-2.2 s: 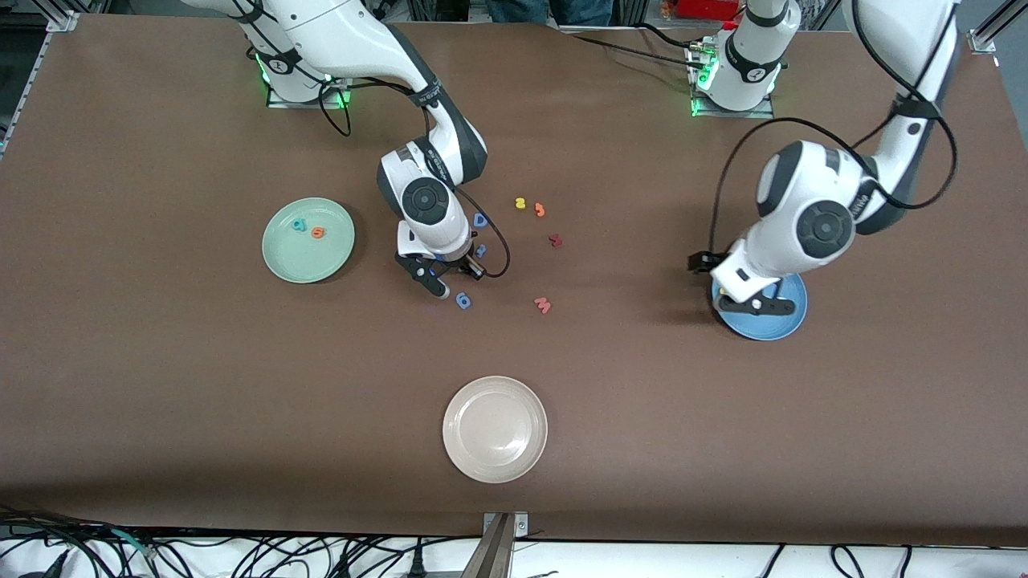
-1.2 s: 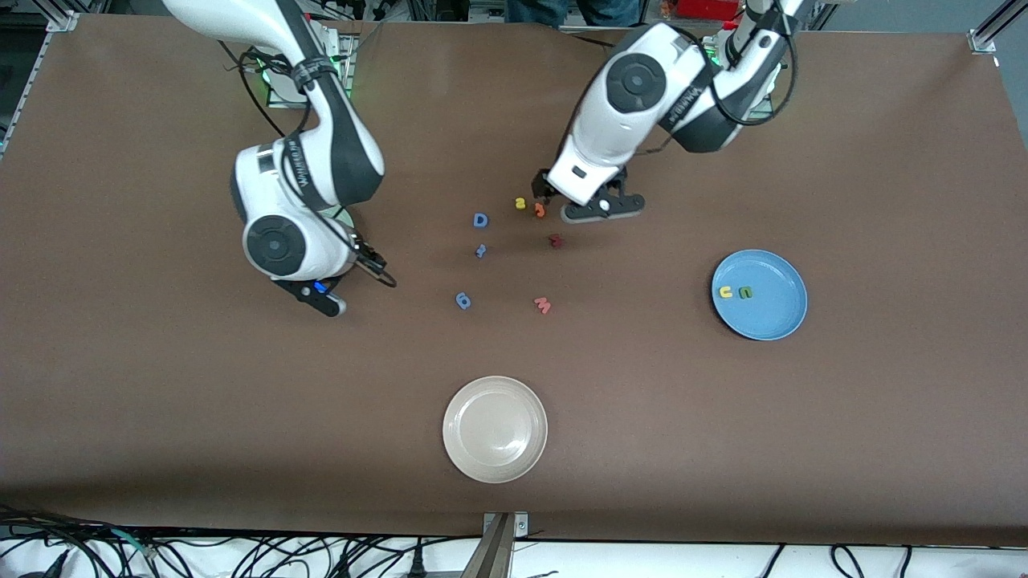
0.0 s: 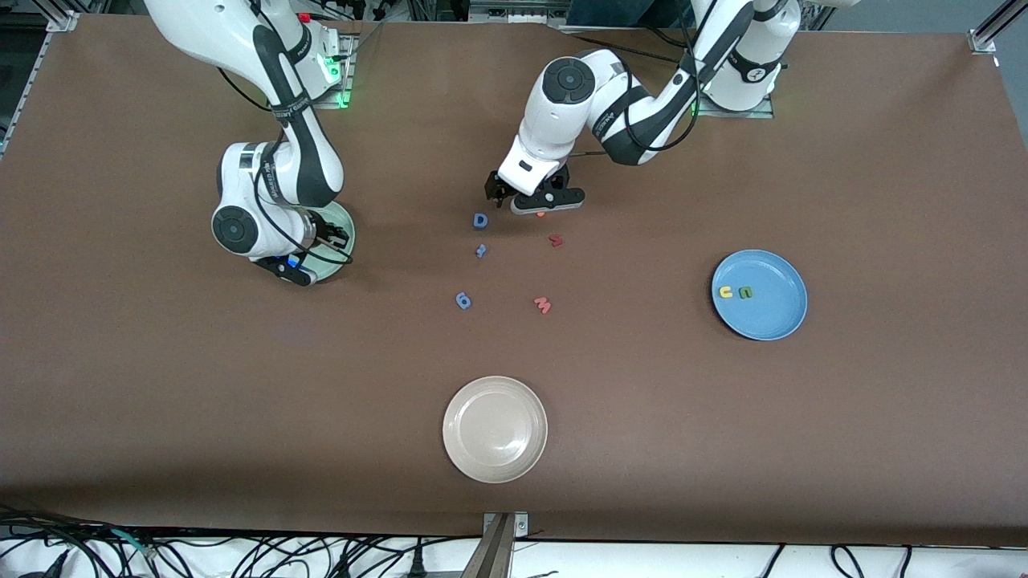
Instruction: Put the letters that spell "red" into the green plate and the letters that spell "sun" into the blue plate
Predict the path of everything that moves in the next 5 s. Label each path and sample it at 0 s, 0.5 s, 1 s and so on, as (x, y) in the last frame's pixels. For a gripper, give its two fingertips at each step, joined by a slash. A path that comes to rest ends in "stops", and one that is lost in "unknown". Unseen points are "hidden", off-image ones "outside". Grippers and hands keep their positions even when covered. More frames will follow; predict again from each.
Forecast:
robot's right gripper: (333, 228)/(339, 230) (319, 224)/(348, 238) (224, 220)/(268, 240) (141, 227)/(193, 241) (124, 237)/(180, 241) (118, 240)/(175, 245) (125, 249)/(181, 252) (116, 253)/(175, 251) stops

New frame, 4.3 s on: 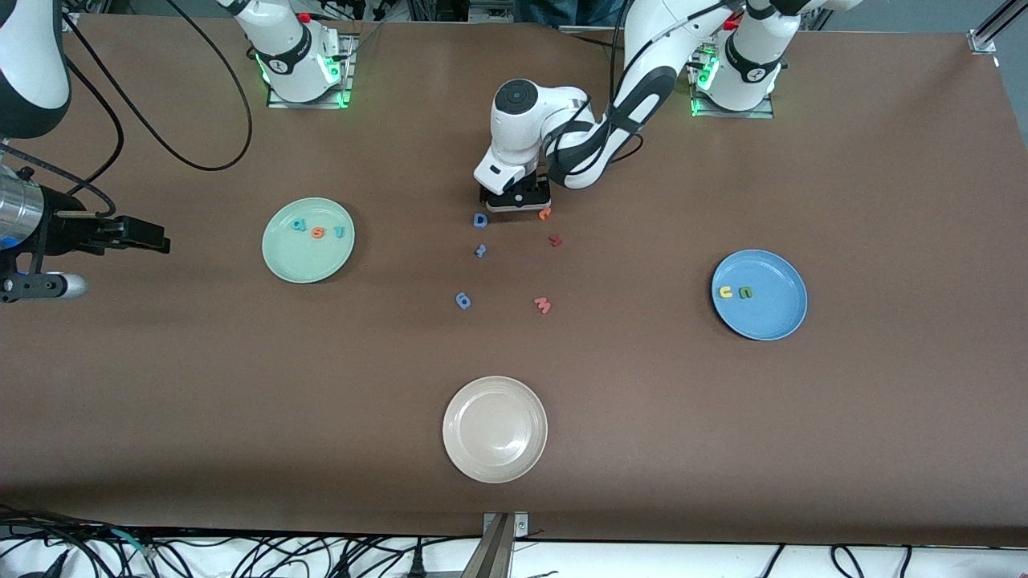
robot's left gripper: (494, 206)/(532, 204) (494, 207)/(531, 205) (497, 208)/(528, 205) (497, 206)/(524, 203) (498, 205)/(524, 202) (500, 205)/(521, 202) (502, 206)/(518, 204) (505, 206)/(515, 205) (507, 209)/(516, 207) (503, 215)/(513, 212) (523, 247)/(534, 244)

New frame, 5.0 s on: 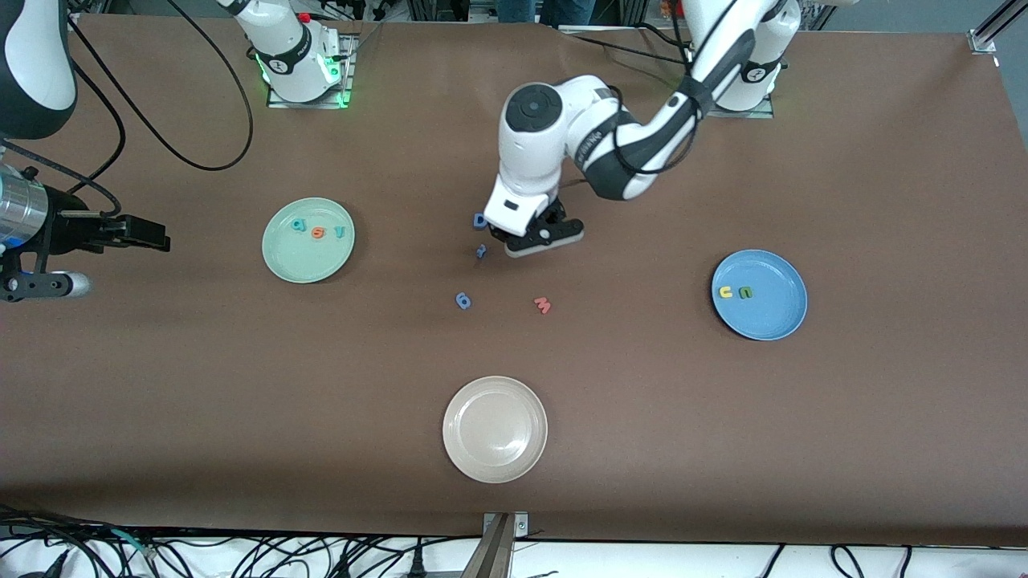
robot's left gripper: (520, 244)/(531, 241) (603, 288)/(614, 285) (691, 314)/(702, 311) (741, 322)/(752, 319) (761, 311)/(774, 308) (753, 308)/(796, 302) (789, 302)/(838, 304) (796, 261)/(850, 264) (835, 229)/(895, 232) (854, 222)/(917, 224) (858, 218)/(922, 221)

